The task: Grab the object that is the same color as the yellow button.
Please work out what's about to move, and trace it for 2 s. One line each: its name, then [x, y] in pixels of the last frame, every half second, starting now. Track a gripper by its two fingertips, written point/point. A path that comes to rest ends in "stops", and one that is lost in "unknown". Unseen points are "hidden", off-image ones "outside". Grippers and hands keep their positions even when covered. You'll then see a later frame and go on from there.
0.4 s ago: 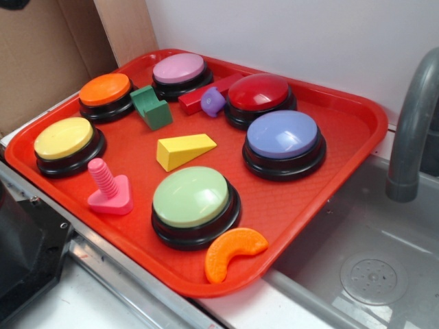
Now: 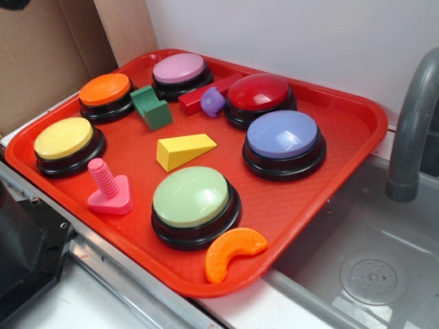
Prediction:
robot's right gripper: outside/[14, 3] [61, 42]/[94, 49] [122, 91]/[159, 105] [164, 137]/[200, 147] [174, 151]/[204, 161]

